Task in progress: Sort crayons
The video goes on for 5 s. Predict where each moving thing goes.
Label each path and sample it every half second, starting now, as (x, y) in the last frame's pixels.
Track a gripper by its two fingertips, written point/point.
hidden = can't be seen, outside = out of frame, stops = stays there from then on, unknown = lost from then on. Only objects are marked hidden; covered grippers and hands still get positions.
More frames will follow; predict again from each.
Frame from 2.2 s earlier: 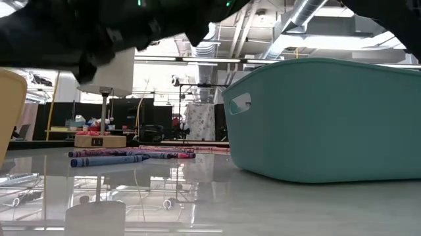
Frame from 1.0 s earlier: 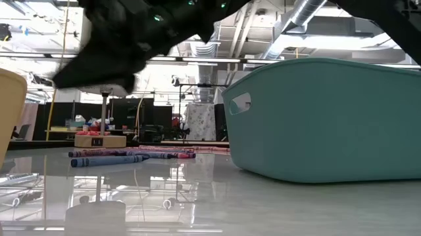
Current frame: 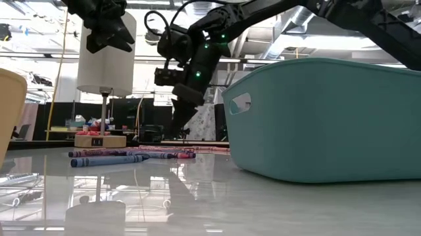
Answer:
robot's right gripper: (170, 133)/(171, 133) (174, 141)/(174, 140) (174, 140)/(173, 139) (172, 140)/(172, 138) (173, 152)/(173, 150) (178, 155)/(178, 155) (178, 152)/(178, 152) (200, 130)/(200, 130) (216, 136)/(220, 135) (212, 145)/(218, 142) (213, 153)/(220, 150)

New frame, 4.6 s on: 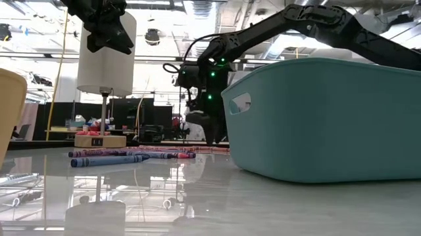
red crayon: (224, 149) (224, 149) (224, 148) (216, 142) (167, 124) (91, 92) hidden hidden hidden hidden hidden
robot's right gripper: (212, 145)/(218, 142) (215, 153)/(221, 151) (225, 153)/(226, 153) (208, 139)/(208, 139) (171, 129)/(171, 129) (72, 77)/(72, 77) outside outside outside (11, 69)/(19, 77) (153, 126)/(155, 128)

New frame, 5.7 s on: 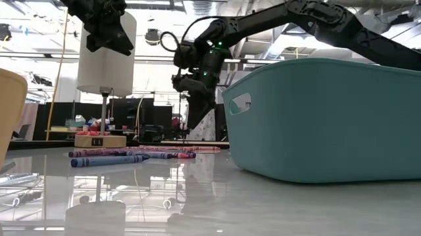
robot's left gripper: (130, 54)/(132, 50) (130, 54)/(132, 50) (131, 54)/(132, 50) (131, 54)/(133, 50) (131, 54)/(132, 50) (131, 54)/(132, 50) (131, 54)/(132, 50) (131, 54)/(132, 50) (131, 54)/(132, 50) (140, 47)/(142, 44) (183, 71)/(183, 71)
robot's right gripper: (190, 127)/(191, 127) (217, 107)/(217, 106) (223, 107)/(223, 106) (211, 117)/(210, 115) (207, 128)/(206, 126) (205, 136)/(204, 132) (195, 139)/(195, 135) (187, 142)/(187, 139) (185, 143)/(186, 141) (188, 89)/(188, 89) (229, 1)/(230, 6)

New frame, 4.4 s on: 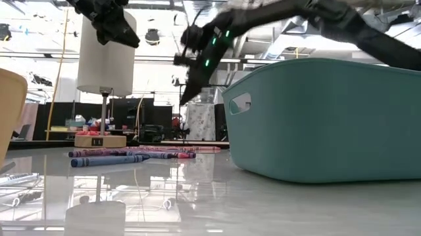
pink crayon: (206, 148) (206, 148) (206, 148) (206, 148) (206, 148) (206, 148) (206, 148) (210, 92) hidden hidden hidden
robot's left gripper: (138, 47)/(139, 43) (177, 63)/(178, 62) (198, 95)/(200, 93) (203, 129)/(207, 129) (202, 138)/(207, 139) (201, 149)/(206, 149) (201, 149)/(201, 149) (213, 93)/(213, 93) outside outside (170, 9)/(170, 9)
robot's right gripper: (182, 105)/(183, 104) (221, 16)/(222, 20) outside outside/(264, 1) outside/(265, 5) outside/(264, 5) outside/(264, 5) outside outside outside outside/(183, 12)

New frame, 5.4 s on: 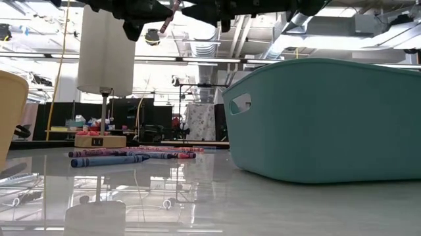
pink crayon: (171, 14) (175, 13) (179, 12) (186, 14) (206, 28) (226, 42) (244, 60) hidden hidden hidden hidden
robot's left gripper: (171, 17)/(171, 17) (173, 13)/(173, 13) (182, 17)/(182, 17) (182, 13)/(182, 13) (182, 14)/(182, 14) (176, 35)/(176, 35) (167, 53)/(167, 53) (164, 59)/(168, 55) (163, 61)/(170, 55) (188, 62)/(193, 59) (216, 76)/(218, 65)
robot's right gripper: outside/(182, 11) outside/(182, 4) outside/(182, 0) outside/(181, 2) outside/(179, 0) (198, 20)/(198, 20) (261, 75)/(261, 75) (287, 102)/(288, 102) (286, 109)/(289, 109) (261, 81)/(264, 82) (274, 42)/(278, 43)

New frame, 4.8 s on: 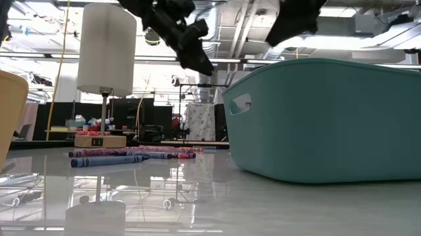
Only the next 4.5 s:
robot's left gripper: (210, 75)/(213, 70) (200, 46)/(200, 31) outside outside outside stops
robot's right gripper: (267, 45)/(270, 48) (257, 70)/(261, 71) (237, 108)/(244, 109) (238, 131)/(245, 129) (246, 143)/(252, 140) (246, 142)/(253, 140) (248, 149)/(254, 147) (249, 151)/(253, 150) (252, 160)/(255, 159) (250, 151)/(250, 151)

